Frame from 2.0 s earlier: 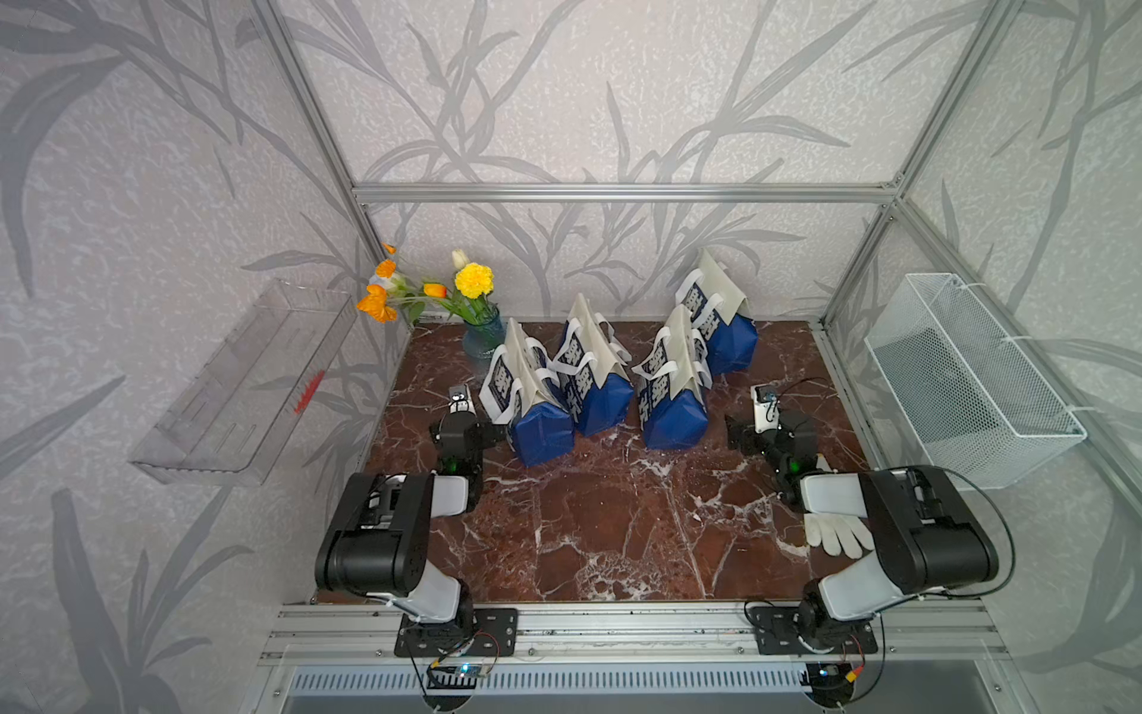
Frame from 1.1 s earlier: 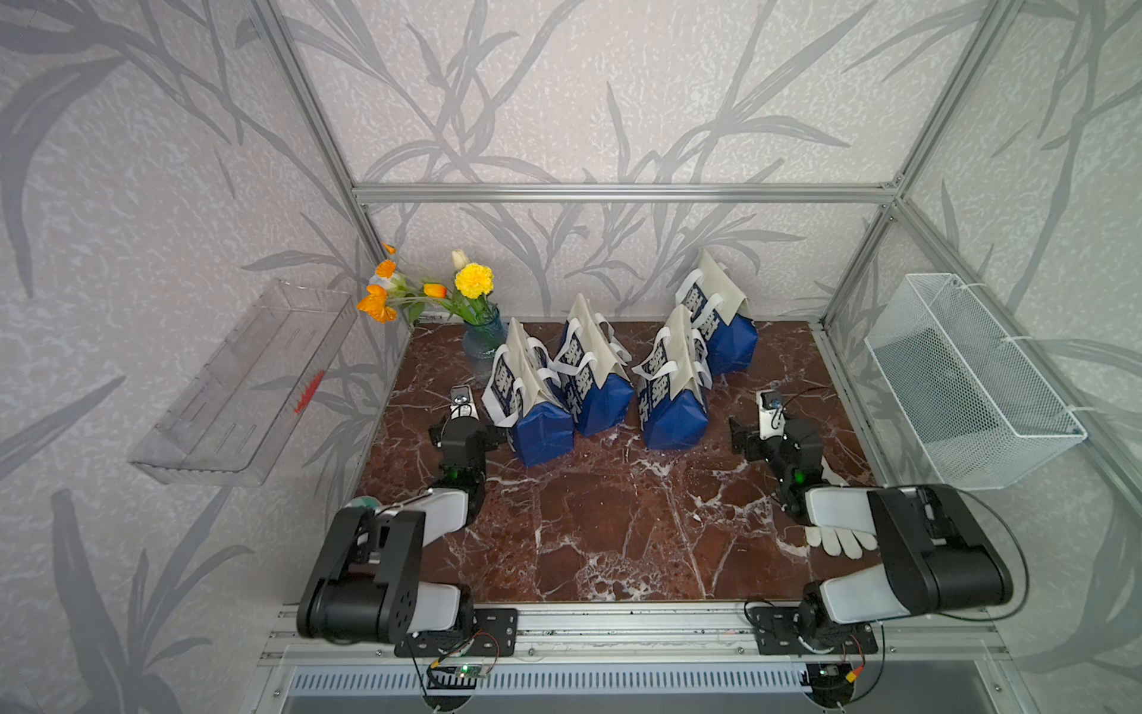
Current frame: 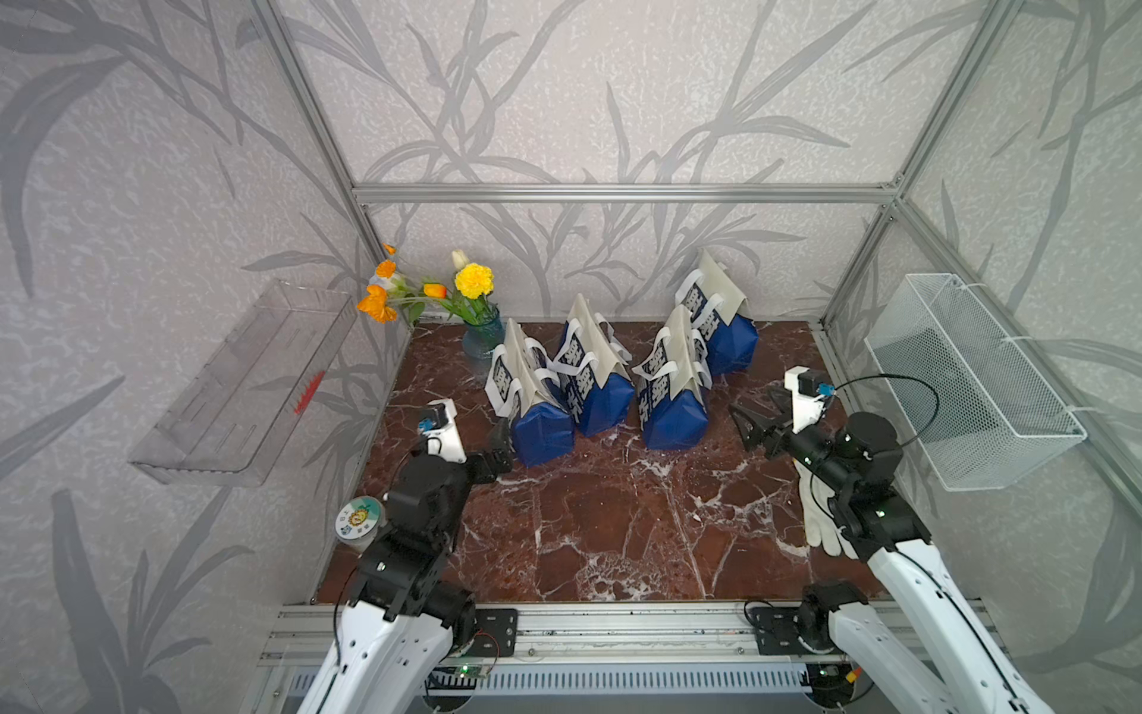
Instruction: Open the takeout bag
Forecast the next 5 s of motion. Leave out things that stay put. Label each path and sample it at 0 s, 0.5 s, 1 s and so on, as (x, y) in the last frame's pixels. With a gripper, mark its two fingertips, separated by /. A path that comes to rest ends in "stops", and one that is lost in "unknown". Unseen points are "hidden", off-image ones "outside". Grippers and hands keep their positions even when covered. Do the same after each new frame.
robot's left gripper: (457, 425)/(507, 420) (494, 414)/(539, 414) (468, 402)/(514, 395) (453, 402)/(498, 391) (495, 417)/(536, 414) (483, 415)/(520, 402) (487, 404)/(520, 392) (503, 397)/(521, 391) (509, 388)/(509, 388) (489, 397)/(513, 391) (491, 405)/(508, 400)
robot's right gripper: (730, 406)/(763, 389) (737, 410)/(772, 392) (735, 410)/(770, 393) (726, 414)/(761, 395) (722, 410)/(755, 389) (716, 409)/(748, 387) (712, 409)/(745, 387) (706, 410)/(739, 387) (702, 411)/(735, 388) (698, 415)/(730, 389) (691, 418)/(723, 392)

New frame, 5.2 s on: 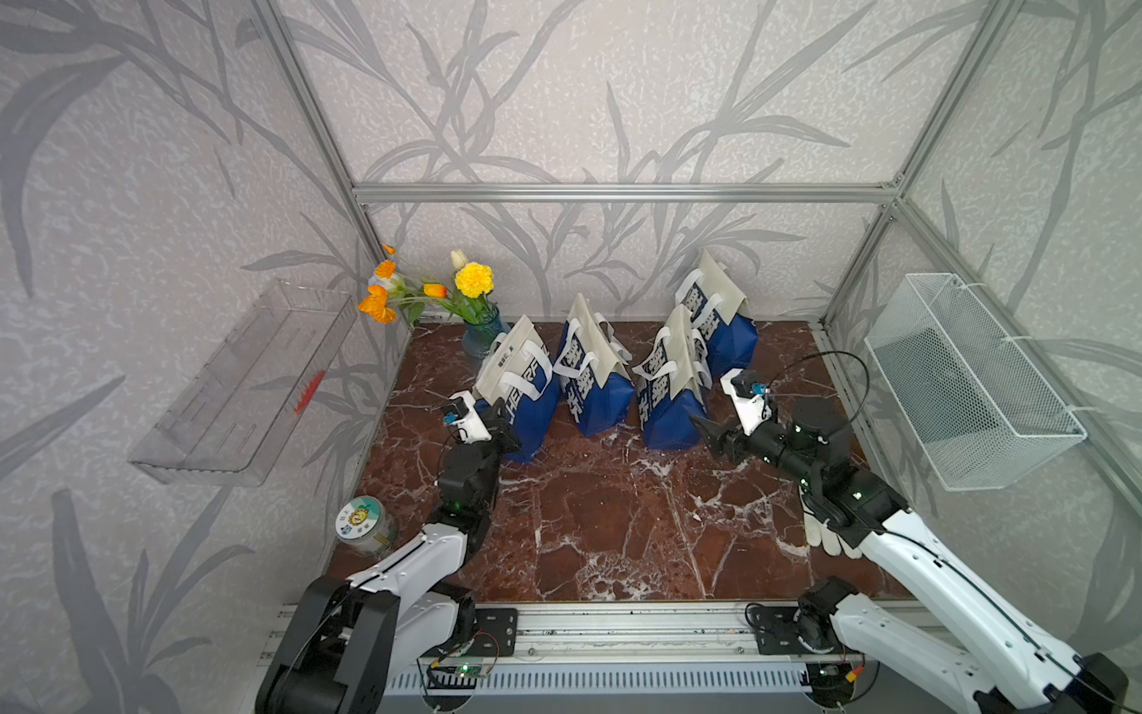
blue and white takeout bag: (523, 391) (523, 410) (523, 430) (524, 434) stops
robot's left gripper: (501, 400)/(502, 400) (488, 412)/(488, 412) (494, 450)/(494, 450) (505, 448)/(505, 448) (504, 448)/(504, 448) (503, 447)/(503, 447) (497, 450)/(497, 450) (500, 449)/(500, 449) stops
robot's right gripper: (689, 417)/(719, 392) (648, 433)/(669, 404) (577, 466)/(588, 434) (510, 463)/(516, 438) (492, 461)/(498, 439) (485, 443)/(488, 432) (483, 434)/(483, 434) (490, 446)/(494, 429) (490, 449)/(495, 431) (485, 441)/(487, 434) (484, 437)/(484, 437)

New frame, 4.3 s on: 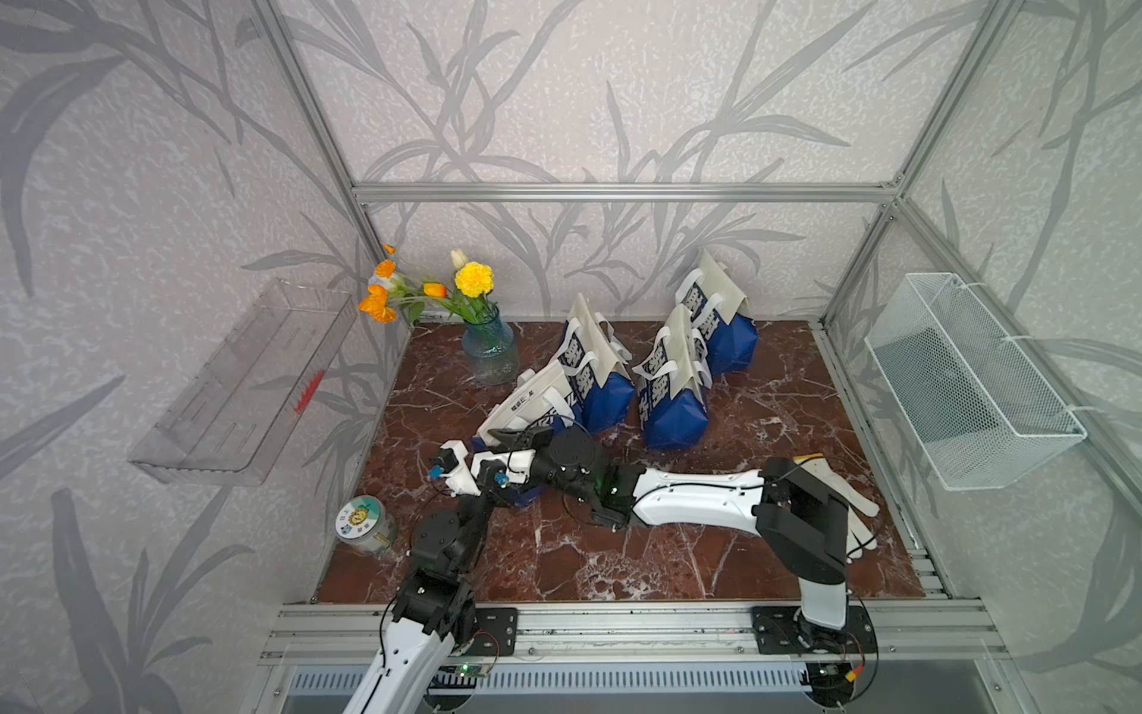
robot's right gripper: (488, 446)/(491, 433) (484, 437)/(484, 437) (491, 431)/(491, 431) (494, 449)/(500, 425) (493, 445)/(496, 429) (485, 432)/(486, 429) (486, 430)/(486, 430) (494, 425)/(494, 425) (500, 416)/(500, 416) (493, 440)/(498, 416) (493, 439)/(495, 426)

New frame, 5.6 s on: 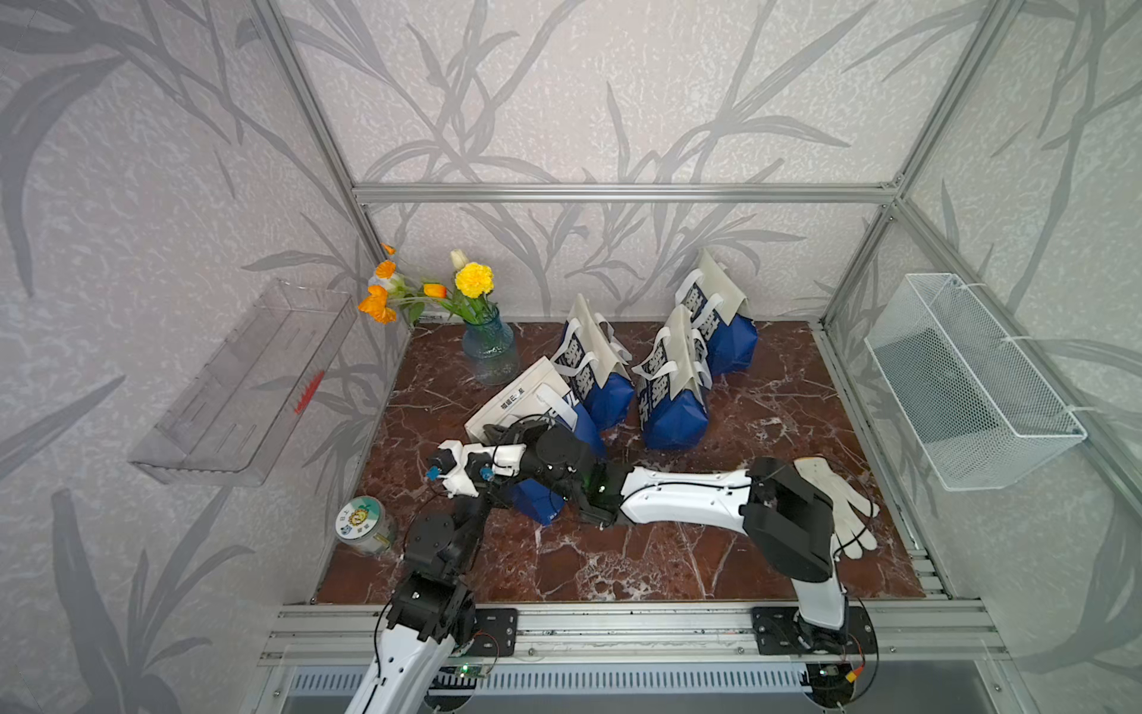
blue and white takeout bag: (537, 439) (532, 437) (524, 436) (520, 436) (513, 437) (505, 439) (521, 439) (525, 439) (531, 439) (533, 438) (522, 436)
robot's right gripper: (488, 426)/(488, 426) (490, 423)/(490, 423) (496, 418)/(496, 418) (498, 422)/(498, 422) (500, 383)/(500, 383) (506, 430)/(515, 402) (499, 439)/(507, 414) (496, 441)/(502, 425) (489, 430)/(492, 421) (487, 423)/(487, 423) (487, 418)/(487, 418)

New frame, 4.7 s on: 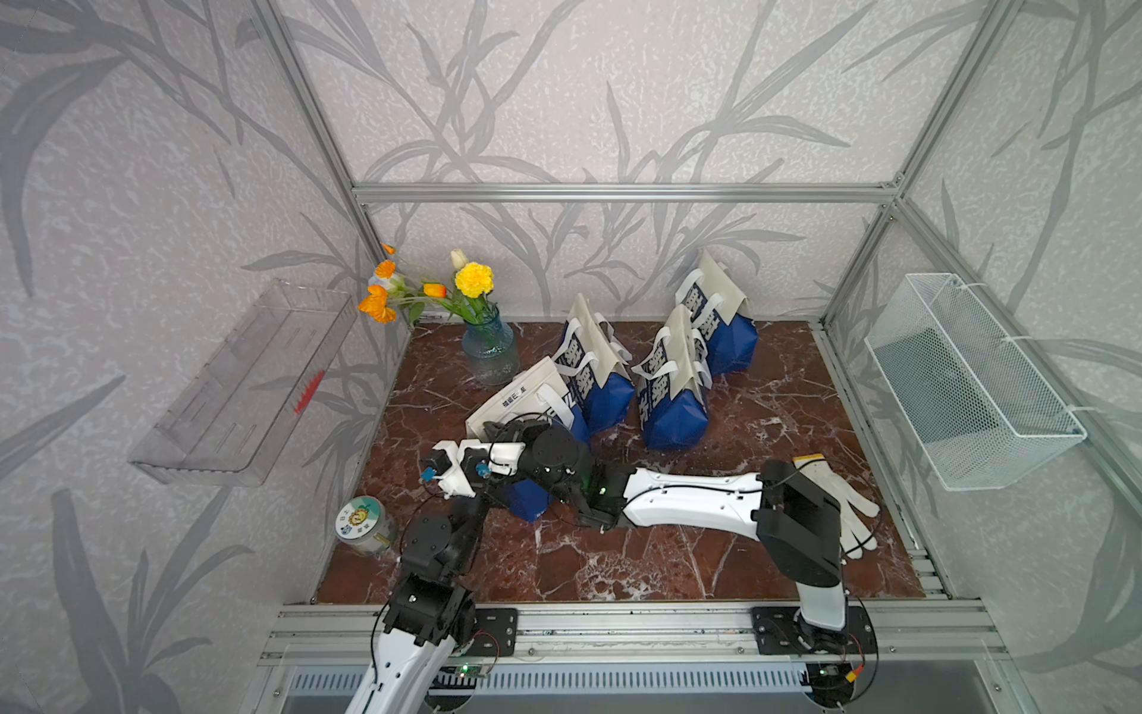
robot's right gripper: (488, 423)/(488, 423) (490, 415)/(490, 415) (489, 410)/(489, 410) (487, 404)/(487, 404) (494, 400)/(494, 400) (498, 353)/(503, 344) (505, 435)/(521, 398) (494, 438)/(506, 405) (494, 436)/(503, 413) (484, 415)/(488, 405) (481, 404)/(481, 404)

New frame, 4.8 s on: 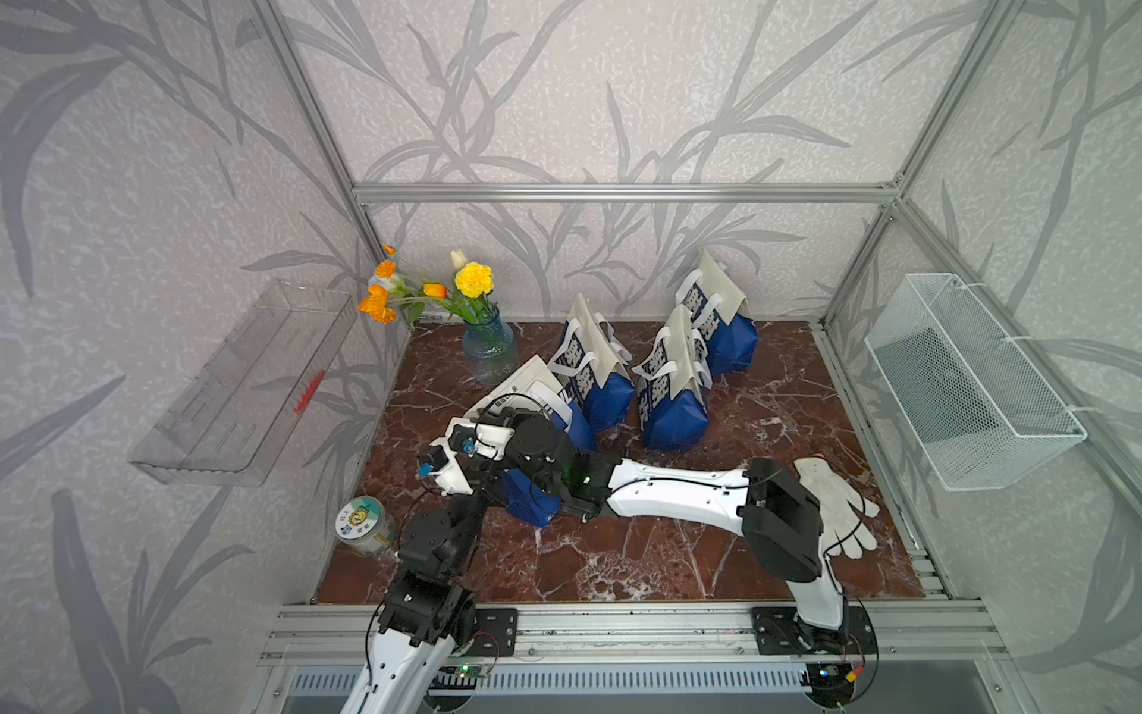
robot's left gripper: (500, 443)/(500, 443) (493, 441)/(493, 441) (485, 433)/(485, 433) (483, 427)/(483, 427) (487, 442)/(488, 442) stops
robot's right gripper: (482, 409)/(482, 409) (484, 403)/(484, 403) (482, 391)/(482, 391) (486, 375)/(486, 375) (501, 416)/(511, 386) (511, 428)/(524, 396) (502, 426)/(514, 396) (496, 423)/(503, 405) (490, 400)/(490, 400) (495, 386)/(495, 386) (504, 350)/(507, 342)

